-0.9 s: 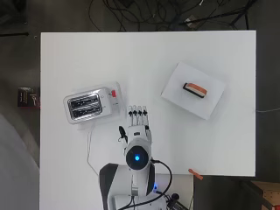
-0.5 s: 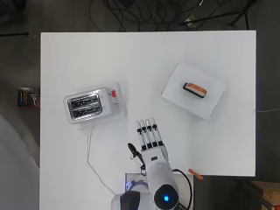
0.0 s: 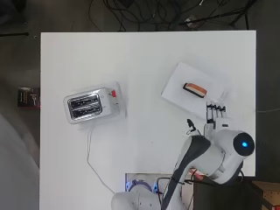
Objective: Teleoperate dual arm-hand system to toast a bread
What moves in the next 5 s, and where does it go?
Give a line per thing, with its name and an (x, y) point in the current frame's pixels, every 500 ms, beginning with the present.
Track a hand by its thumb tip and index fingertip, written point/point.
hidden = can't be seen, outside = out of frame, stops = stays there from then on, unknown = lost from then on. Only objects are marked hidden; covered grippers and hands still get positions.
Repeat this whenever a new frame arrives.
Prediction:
slice of bread: (196, 90) (196, 90) (196, 90) (196, 90) (195, 91) (193, 93) (157, 86) (93, 90) (81, 95) (84, 98) (84, 99)
five-fingered robot hand: (189, 119)/(208, 101) (212, 121)/(234, 107) (200, 102)/(216, 83) (195, 100)/(208, 82) (195, 101)/(202, 87) (195, 99)/(198, 92) (162, 91)/(163, 83) (99, 93)/(97, 85) (86, 97)/(84, 90) (87, 101)/(84, 94) (83, 105)/(80, 90)

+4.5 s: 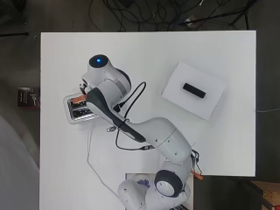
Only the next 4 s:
five-fingered robot hand: (87, 101)/(84, 94) (83, 105)/(80, 90) (79, 108)/(76, 87) (87, 104)/(87, 80) (104, 94)/(107, 71) (110, 91)/(114, 69) (111, 93)/(113, 72) (120, 92)/(121, 74) (119, 90)/(127, 65)

